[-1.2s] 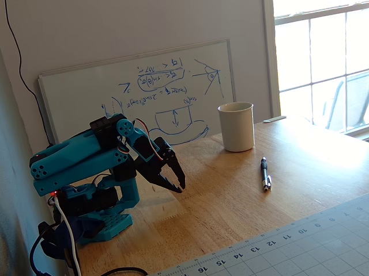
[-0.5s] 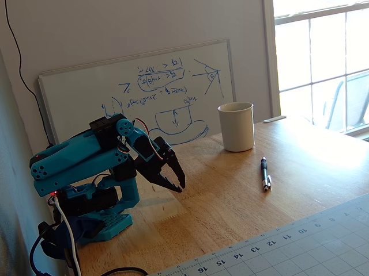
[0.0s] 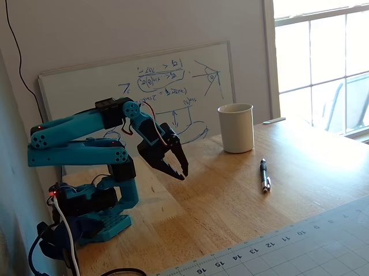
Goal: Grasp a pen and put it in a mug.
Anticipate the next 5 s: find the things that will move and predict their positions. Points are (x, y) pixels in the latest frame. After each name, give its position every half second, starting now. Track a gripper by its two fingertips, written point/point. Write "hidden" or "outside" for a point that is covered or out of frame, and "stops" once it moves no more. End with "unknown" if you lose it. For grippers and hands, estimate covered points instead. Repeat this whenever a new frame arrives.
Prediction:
blue and silver pen: (265, 174) (265, 174) (265, 174) (265, 173) (257, 174) (255, 176) (254, 175) (250, 175) (253, 149) (258, 108) (247, 88)
gripper: (185, 179)/(186, 178) (217, 152)/(220, 150) (244, 147)/(260, 140) (266, 157)/(282, 152) (259, 167)/(275, 164) (253, 178)/(270, 175) (249, 181)/(259, 180) (250, 181)/(253, 181) (255, 152)/(258, 151) (259, 106)/(261, 103) (249, 95)/(248, 93)

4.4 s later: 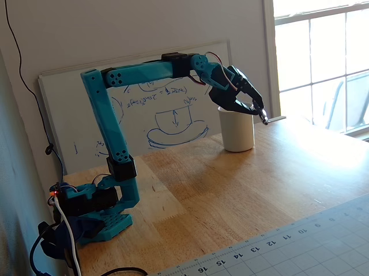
blue and silver pen: (260, 112) (249, 92) (238, 72) (233, 69) (235, 78) (233, 103) (233, 118) (236, 118) stops
gripper: (260, 113)/(262, 110) (253, 97)/(252, 94) (241, 84)/(239, 84) (232, 56)/(229, 56) (238, 81)/(236, 81) (241, 81)/(236, 81) (241, 71)/(229, 65) (240, 64)/(237, 46) (220, 114)/(224, 95) (198, 157)/(199, 155) (186, 176)/(186, 175)

